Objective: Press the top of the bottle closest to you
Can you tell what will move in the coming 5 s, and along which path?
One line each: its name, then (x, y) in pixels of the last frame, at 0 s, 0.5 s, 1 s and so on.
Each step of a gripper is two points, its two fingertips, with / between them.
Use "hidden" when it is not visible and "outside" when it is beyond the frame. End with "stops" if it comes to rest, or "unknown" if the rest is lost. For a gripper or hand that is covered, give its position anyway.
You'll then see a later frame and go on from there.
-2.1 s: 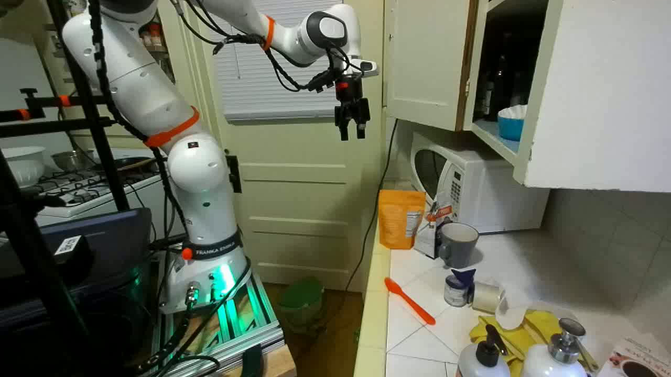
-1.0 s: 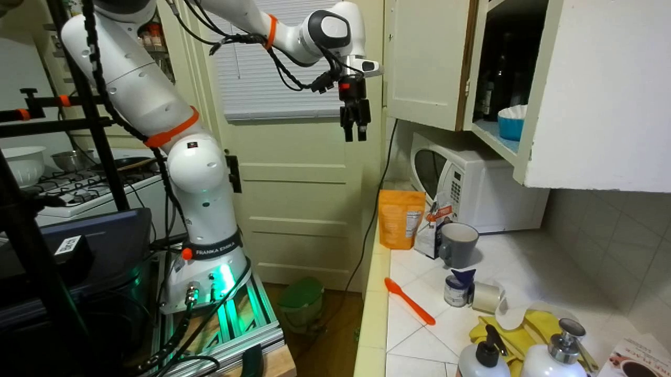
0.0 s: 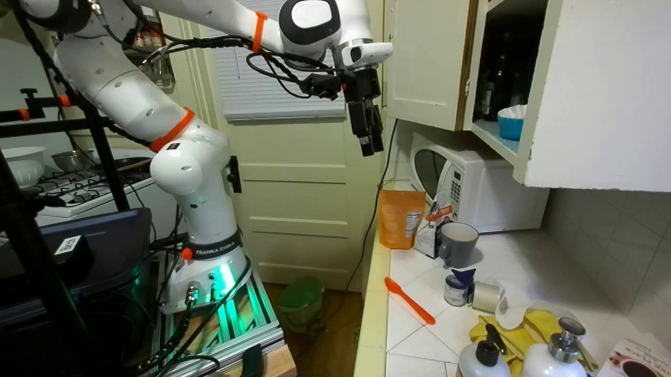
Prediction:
gripper: (370, 156)/(379, 152) (369, 157)/(380, 153) (369, 174)/(396, 164) (376, 203)/(416, 188) (381, 229)/(431, 213) (392, 258)/(447, 239) (396, 265)/(451, 246) (407, 285)/(462, 269) (443, 308)/(468, 303) (468, 320)/(469, 320) (486, 332)/(487, 331)

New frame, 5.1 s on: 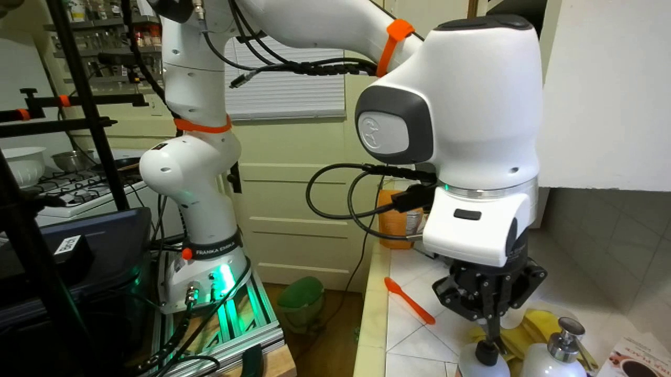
gripper: (488, 333)/(488, 333) (499, 336)/(500, 336) (502, 340)/(503, 339) (503, 338)/(504, 338) (498, 336)/(499, 336) stops

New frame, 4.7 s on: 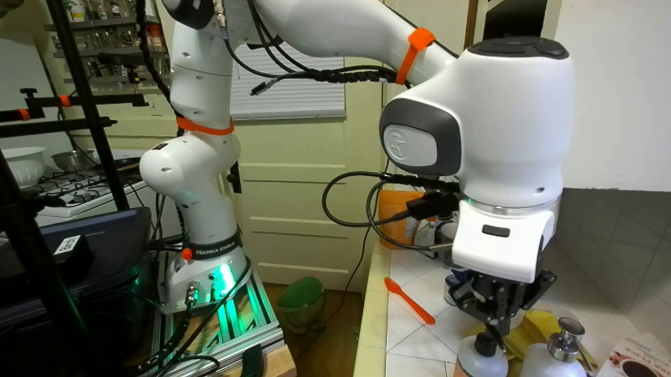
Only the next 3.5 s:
gripper: (497, 332)/(498, 332) (499, 333)/(500, 333) (492, 331)/(509, 326) (472, 326)/(522, 310) (468, 315)/(526, 294) (446, 300)/(494, 272) (410, 264)/(441, 231) (404, 248)/(417, 216)

